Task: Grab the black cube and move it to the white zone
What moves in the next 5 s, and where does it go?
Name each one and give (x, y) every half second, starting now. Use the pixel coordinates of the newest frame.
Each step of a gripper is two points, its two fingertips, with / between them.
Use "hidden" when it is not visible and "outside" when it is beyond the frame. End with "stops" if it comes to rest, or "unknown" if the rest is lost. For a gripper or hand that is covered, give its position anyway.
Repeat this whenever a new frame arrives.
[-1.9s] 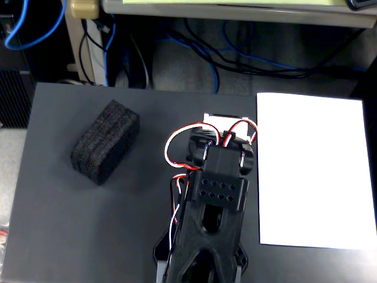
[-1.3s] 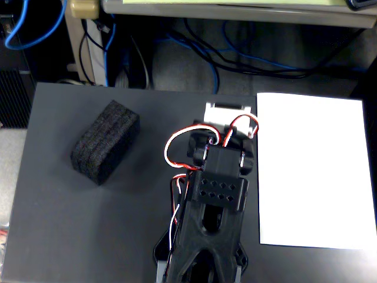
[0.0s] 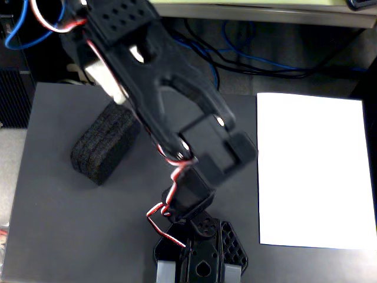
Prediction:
black foam cube: (105, 142) (105, 142) (105, 142) (105, 142) (105, 142) (105, 142) (105, 142) (108, 146) (109, 127) (106, 92) (240, 104)
white robot gripper: (134, 114)/(127, 107) (118, 130)/(109, 127) (122, 135)/(91, 120) (125, 139)/(73, 113) (135, 136)/(65, 91) (141, 136)/(62, 83) (134, 146)/(53, 102) (130, 157)/(72, 133) (125, 144)/(86, 126) (117, 114)/(85, 89) (231, 126)/(230, 96)

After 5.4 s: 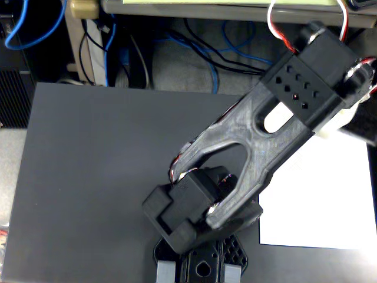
black foam cube: (348, 114) (347, 135) (342, 140) (326, 140) (311, 156) stops
white robot gripper: (323, 136)/(346, 102) (324, 153)/(347, 116) (321, 159)/(345, 117) (317, 151)/(345, 101) (285, 124)/(307, 70) (247, 56)/(254, 27) (228, 86)/(229, 76) (222, 111)/(222, 105) (219, 129)/(219, 123) (216, 147)/(215, 141) (215, 151)/(214, 145)

